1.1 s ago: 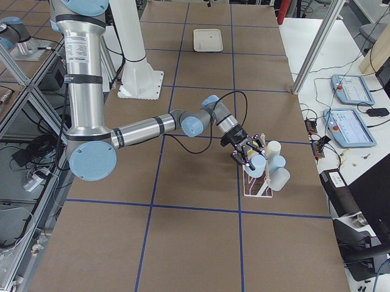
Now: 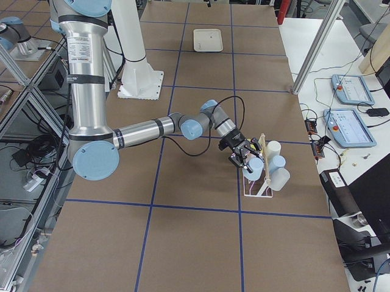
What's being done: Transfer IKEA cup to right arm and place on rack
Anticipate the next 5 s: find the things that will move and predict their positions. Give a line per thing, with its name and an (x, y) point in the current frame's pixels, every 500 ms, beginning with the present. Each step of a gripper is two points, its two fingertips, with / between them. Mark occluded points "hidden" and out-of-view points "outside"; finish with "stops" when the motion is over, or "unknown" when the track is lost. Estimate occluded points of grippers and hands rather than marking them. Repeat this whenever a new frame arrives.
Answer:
robot's left gripper: (216, 1)/(210, 6) (216, 1)/(210, 7) (216, 1)/(210, 7) (216, 1)/(210, 6) (216, 1)/(210, 6) outside/(212, 3) outside outside outside outside outside
robot's right gripper: (252, 173)/(262, 164) (254, 172)/(264, 164) (252, 172)/(265, 160) (255, 164)/(268, 151) (263, 166)/(281, 154) (251, 181)/(275, 179) (223, 190)/(236, 206) (204, 189)/(206, 211) (192, 196)/(189, 218) (195, 195)/(194, 217) (196, 191)/(195, 213)

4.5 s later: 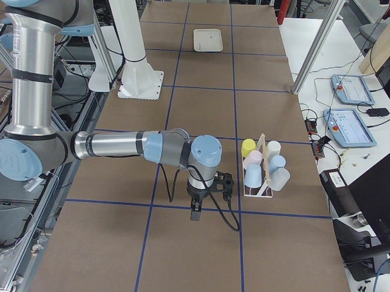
robot's right gripper: (196, 194)/(194, 217) (196, 191)/(195, 213) (197, 189)/(197, 211) (197, 189)/(197, 210) (197, 188)/(197, 209) (197, 187)/(197, 209) (198, 187)/(197, 208) (198, 187)/(198, 208) (199, 185)/(199, 206) stops

